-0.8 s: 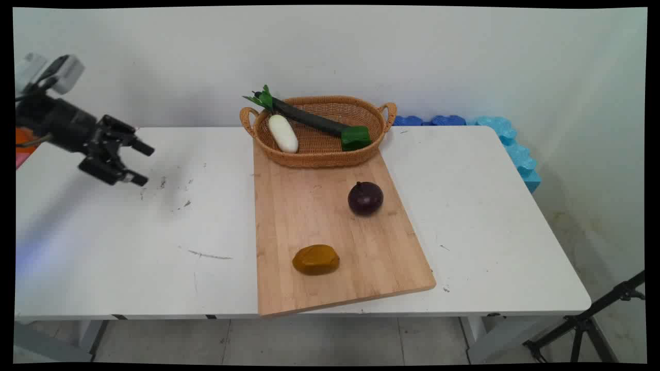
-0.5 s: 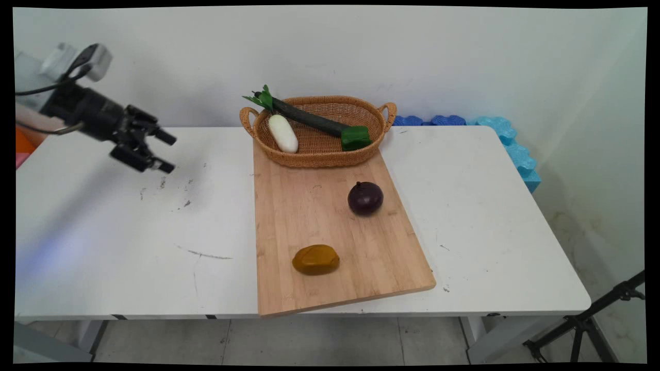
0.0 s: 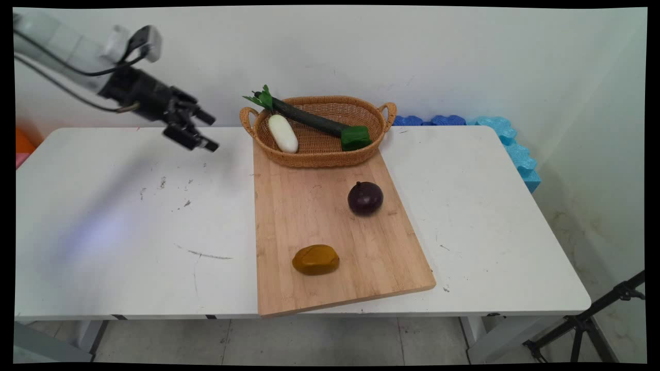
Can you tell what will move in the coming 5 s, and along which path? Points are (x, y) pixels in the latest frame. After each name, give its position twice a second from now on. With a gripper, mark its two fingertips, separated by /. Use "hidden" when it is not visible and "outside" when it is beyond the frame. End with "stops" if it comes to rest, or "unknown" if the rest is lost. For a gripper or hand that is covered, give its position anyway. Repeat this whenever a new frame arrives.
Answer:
long dark green cucumber: (307, 117) (307, 117) (307, 117) (307, 117) (307, 117) (307, 117) (307, 116) (306, 109) (301, 97) (299, 99) (305, 116)
black robot gripper: (213, 121)/(217, 147) (251, 103)/(256, 130) (275, 94)/(278, 122) (294, 93)/(290, 122) (307, 98)/(298, 127) (313, 107)/(306, 129) (315, 111)/(308, 125) (311, 104)/(306, 116) (306, 93)/(301, 105) (305, 94)/(301, 107) (312, 110)/(309, 123)

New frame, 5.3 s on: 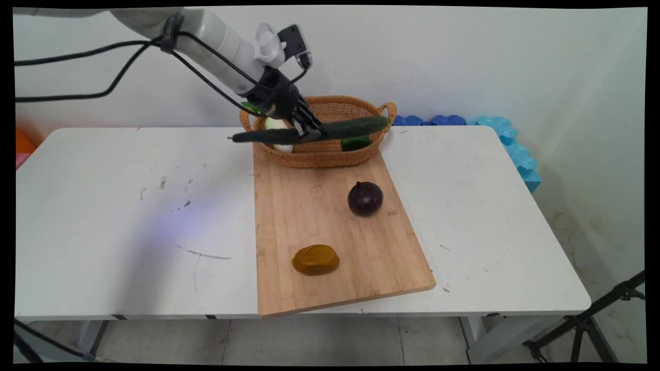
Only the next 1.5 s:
long dark green cucumber: (311, 132) (314, 147) (316, 161) (318, 173)
black robot gripper: (319, 125)/(317, 138) (321, 140)/(320, 153) (323, 155)/(322, 168) (325, 167)/(325, 179)

